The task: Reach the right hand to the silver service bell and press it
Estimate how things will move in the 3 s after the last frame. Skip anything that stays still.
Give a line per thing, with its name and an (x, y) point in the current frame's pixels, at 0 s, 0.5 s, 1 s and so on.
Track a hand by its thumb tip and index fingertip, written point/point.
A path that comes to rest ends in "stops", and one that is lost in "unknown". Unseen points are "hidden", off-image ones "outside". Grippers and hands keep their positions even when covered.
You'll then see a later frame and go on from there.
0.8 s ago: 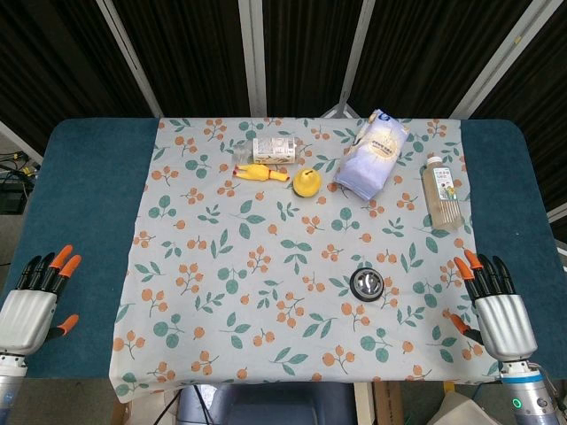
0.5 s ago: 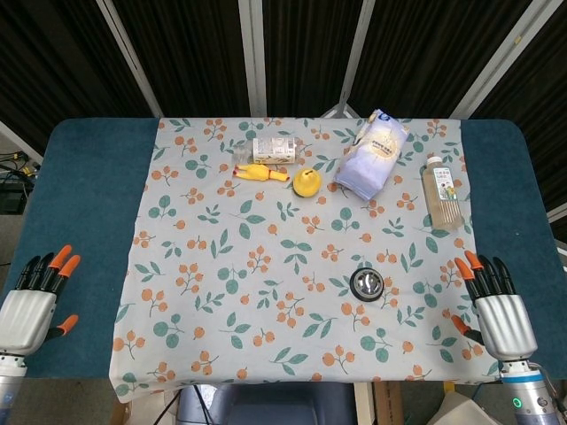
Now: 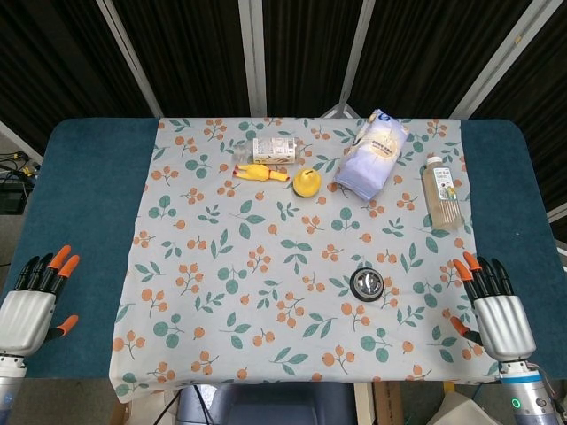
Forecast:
right five-fingered robot hand: (452, 318)/(455, 260) (434, 314)/(427, 270) (405, 310)/(393, 272) (391, 308)/(376, 274) (386, 310)/(371, 275) (386, 305)/(373, 270) (420, 305)/(414, 261)

